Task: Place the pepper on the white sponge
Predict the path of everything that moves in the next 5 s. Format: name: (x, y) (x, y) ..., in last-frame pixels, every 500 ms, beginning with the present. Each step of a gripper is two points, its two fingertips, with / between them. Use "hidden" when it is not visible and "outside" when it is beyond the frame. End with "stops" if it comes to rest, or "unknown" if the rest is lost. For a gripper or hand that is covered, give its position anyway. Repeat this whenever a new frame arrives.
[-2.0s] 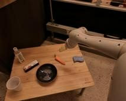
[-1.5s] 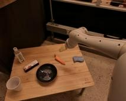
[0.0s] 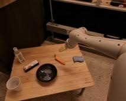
orange toy carrot: (59, 60) (59, 60) (59, 60) (59, 60) (59, 60) (59, 60) (59, 60) (59, 60) (59, 61) (62, 59) (67, 56)
robot's right gripper: (60, 51)/(71, 47) (60, 51)/(71, 47) (59, 51)/(69, 48) (57, 54)/(67, 50) (55, 56)/(65, 52) (53, 57)/(62, 52) (52, 59)/(61, 54) (52, 61)/(60, 55) (53, 61)/(59, 57) (54, 60)/(60, 57) (63, 54)/(68, 51)

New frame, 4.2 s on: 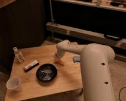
orange toy carrot: (59, 61) (64, 58) (70, 55) (75, 51) (75, 51) (76, 52) (81, 55) (82, 58) (81, 59) (81, 60) (80, 60)
robot's right gripper: (54, 61)/(59, 58) (57, 58)/(62, 55) (67, 52)/(73, 49) (72, 50)/(78, 48) (70, 48)/(76, 46) (74, 50)/(80, 48) (79, 53)/(85, 51) (79, 55)/(85, 54) (77, 56)/(83, 54) (76, 56)/(82, 54) (76, 57)/(82, 55)

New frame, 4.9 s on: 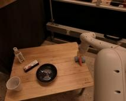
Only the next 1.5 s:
robot's right gripper: (76, 57)/(82, 55) (75, 56)/(81, 55) (74, 56)/(81, 54) (73, 57)/(82, 55)

